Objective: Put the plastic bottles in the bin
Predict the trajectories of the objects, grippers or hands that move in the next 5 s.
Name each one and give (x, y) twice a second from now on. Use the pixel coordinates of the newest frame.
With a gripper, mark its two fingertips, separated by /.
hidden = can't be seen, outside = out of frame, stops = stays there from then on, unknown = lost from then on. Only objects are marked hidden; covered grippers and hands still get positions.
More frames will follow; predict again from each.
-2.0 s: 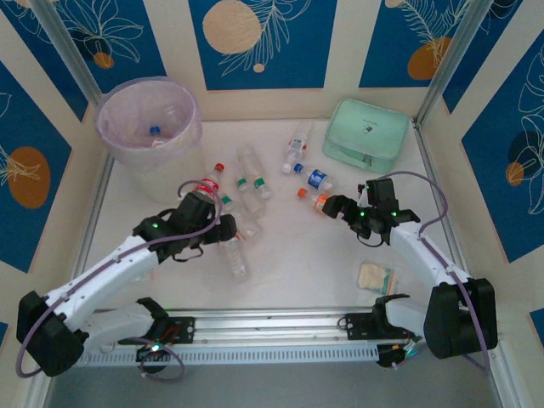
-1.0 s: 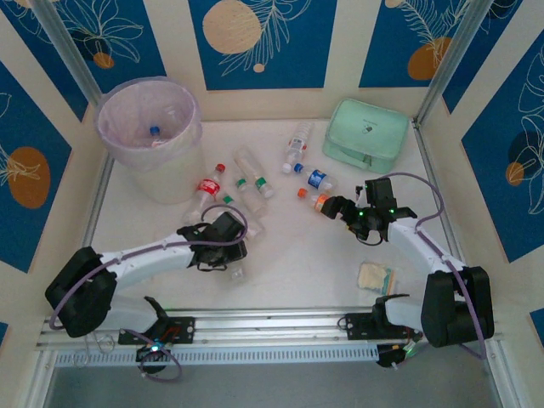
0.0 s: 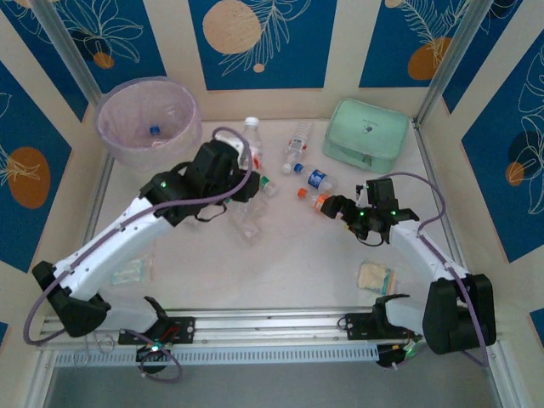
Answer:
clear bottle with white cap and red label: (250, 161) (203, 83) (134, 100) (146, 123) (150, 130) stops
robot's left gripper: (239, 175)/(254, 177) (195, 97)/(209, 99) (130, 107)/(144, 107) (143, 138)/(156, 138) (140, 140)/(169, 142) (133, 132)/(165, 133) (115, 110)/(156, 114) (169, 164)/(207, 176) (199, 201)/(221, 211) (193, 200)/(213, 206) (193, 205)/(208, 209)

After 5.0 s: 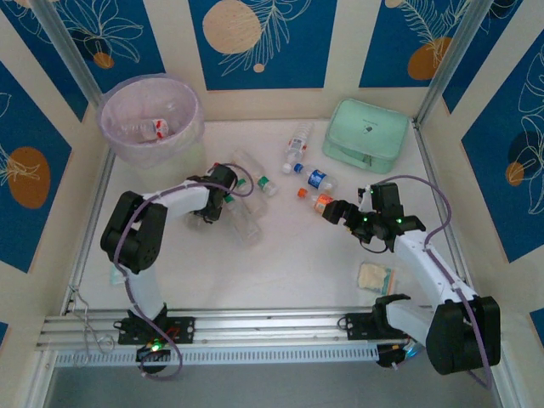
cola bottle with red cap: (205, 196) (216, 190) (275, 196) (280, 204) (285, 213) (259, 181) (225, 139) (191, 97) (176, 101) (165, 116) (160, 123)
robot's left gripper: (193, 205)/(208, 209) (208, 204)/(220, 208) (262, 214)/(272, 218) (276, 213)/(293, 222) (279, 181)/(295, 190) (287, 184)/(296, 189) (274, 172)/(280, 174) (184, 71)/(192, 71) (120, 53)/(128, 50) (144, 96)/(152, 94) (151, 96)/(158, 95)
robot's right gripper: (330, 213)/(353, 228) (321, 203)/(341, 214) (289, 196)/(302, 197) (288, 190)/(295, 190) (288, 206)/(296, 200) (282, 211)/(290, 204) (276, 211)/(295, 195) (292, 200)/(315, 192) (293, 202)/(317, 196) stops

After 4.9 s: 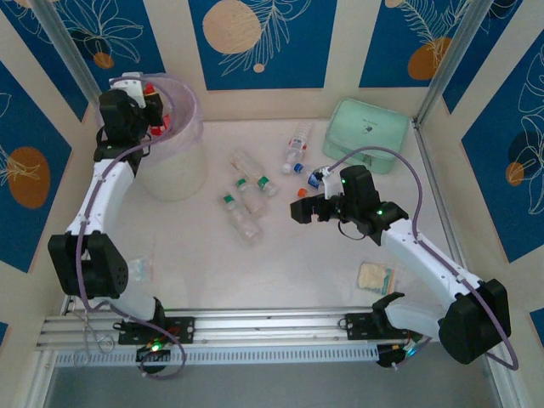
clear bottle with green neck band: (241, 217) (241, 217) (241, 217) (240, 217) (240, 217) (245, 206) (254, 189) (267, 188) (267, 185) (229, 141) (163, 98)
robot's left gripper: (150, 96)/(157, 96) (159, 92)/(166, 92) (165, 107)/(184, 107) (140, 94)/(174, 95) (144, 129)/(179, 127) (167, 188)/(196, 182) (212, 197)/(235, 188) (255, 198)/(274, 191) (264, 194)/(274, 189) (243, 161)/(256, 159) (132, 94)/(148, 90)
robot's right gripper: (295, 203)/(320, 199) (292, 207)/(317, 202) (292, 210)/(317, 205) (286, 212)/(311, 206) (251, 233)/(275, 219) (251, 235)/(266, 227) (263, 215)/(277, 211) (271, 217)/(284, 215) (270, 215)/(283, 212) (281, 212)/(308, 209) (298, 212)/(325, 213)

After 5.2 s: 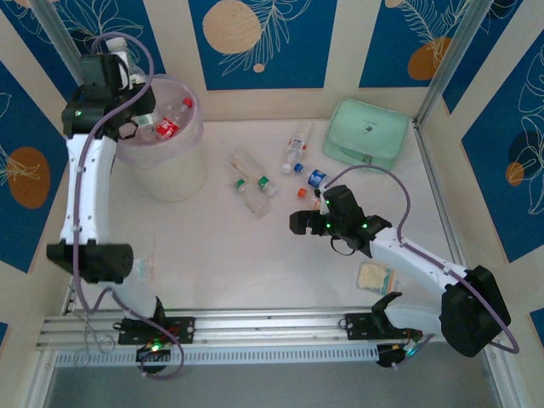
translucent bin with purple liner: (156, 136) (156, 136) (156, 136) (154, 134) (147, 128) (145, 128) (145, 130) (145, 132) (175, 154) (182, 175) (186, 176)
clear bottle with white cap and red label: (148, 133) (148, 133) (148, 133) (148, 133) hidden hidden hidden hidden hidden hidden (179, 183)
cola bottle with red cap: (166, 129) (166, 130) (167, 130) (166, 129) (159, 122) (157, 121) (158, 123) (158, 125) (184, 150) (194, 177) (198, 177)
clear bottle with green neck band: (136, 88) (152, 104) (161, 115) (157, 117) (150, 112) (149, 110) hidden hidden hidden hidden hidden
robot's left gripper: (131, 97)/(146, 94) (149, 117)/(163, 117) (150, 119)/(180, 122) (143, 114)/(167, 116) (131, 120)/(150, 119) (116, 110)/(136, 108) (171, 107)/(197, 113) (187, 112)/(189, 113) (213, 139)/(213, 139) (222, 172)/(226, 174) (200, 135)/(225, 144)
robot's right gripper: (298, 216)/(326, 217) (299, 223)/(327, 223) (291, 227)/(318, 225) (282, 222)/(310, 218) (280, 225)/(308, 220) (276, 218)/(303, 212) (276, 220)/(304, 213) (279, 224)/(306, 217) (278, 222)/(306, 216) (285, 222)/(313, 217) (288, 219)/(315, 216)

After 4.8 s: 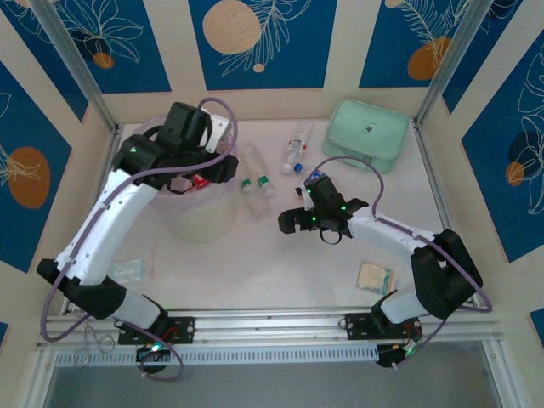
translucent bin with purple liner: (185, 176) (188, 177) (188, 177) (193, 176) stops
clear bottle with white cap and red label: (178, 183) (180, 183) (180, 183) (185, 182) (190, 182) stops
cola bottle with red cap: (197, 177) (199, 177) (199, 177) (206, 176) (213, 175) stops
clear bottle with green neck band: hidden (179, 163) (179, 163) (186, 164) (193, 165) stops
clear bottle with green neck band: (253, 196) (254, 196) (254, 196) (256, 196) (257, 196) (261, 194) (281, 185) (296, 172) (287, 168) (274, 147) (252, 130)
robot's left gripper: (209, 155)/(230, 164) (187, 121)/(207, 128) (184, 137)/(194, 140) (152, 162)/(158, 162) (162, 158)/(174, 159) (153, 138)/(172, 140) (183, 127)/(208, 132) (246, 117)/(277, 125) (275, 129)/(291, 132) (273, 122)/(285, 124) (227, 78)/(240, 78)
robot's right gripper: (288, 219)/(316, 215) (288, 220)/(315, 216) (288, 220)/(315, 217) (282, 219)/(309, 216) (260, 211)/(283, 209) (263, 210)/(277, 208) (291, 205)/(306, 204) (304, 189)/(317, 184) (290, 190)/(302, 182) (283, 185)/(300, 175) (304, 181)/(327, 175)

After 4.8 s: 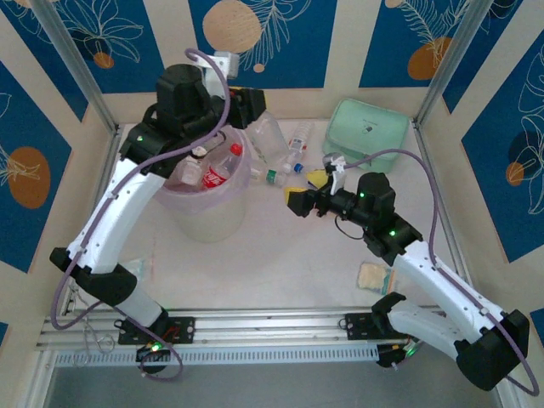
clear bottle with green neck band: (263, 130) (235, 129) (208, 127) (212, 140) (212, 148) (215, 155) (215, 159) (213, 164) (212, 170) stops
robot's left gripper: (250, 92)/(263, 93) (190, 68)/(205, 67) (199, 84)/(214, 86) (208, 96)/(222, 101) (199, 107)/(213, 113) (208, 116)/(221, 122) (203, 118)/(222, 126) (185, 120)/(207, 128) (193, 143)/(210, 147) (177, 131)/(208, 137) (177, 148)/(209, 154)
robot's right gripper: (290, 182)/(313, 173) (312, 187)/(335, 184) (314, 191)/(338, 189) (317, 191)/(340, 189) (315, 191)/(338, 191) (313, 193)/(336, 193) (312, 194)/(336, 195) (313, 189)/(338, 191) (320, 190)/(345, 195) (330, 201)/(358, 204) (322, 211)/(345, 204)

